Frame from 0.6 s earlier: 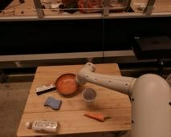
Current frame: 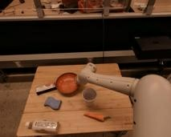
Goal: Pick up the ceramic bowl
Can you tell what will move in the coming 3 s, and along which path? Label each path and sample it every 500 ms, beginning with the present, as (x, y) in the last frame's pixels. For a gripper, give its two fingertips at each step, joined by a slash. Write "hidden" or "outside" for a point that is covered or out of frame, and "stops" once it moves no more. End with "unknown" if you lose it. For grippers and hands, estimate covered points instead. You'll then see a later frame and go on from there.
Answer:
orange ceramic bowl: (68, 84) (67, 83) (66, 82) (66, 82) (65, 81) (65, 80) (65, 78)
robot's right gripper: (77, 83)/(77, 83) (76, 82)/(75, 82) (76, 81)/(75, 81) (76, 80)/(75, 80) (75, 79)/(74, 79) (75, 77)/(74, 77) (75, 76)/(74, 75)

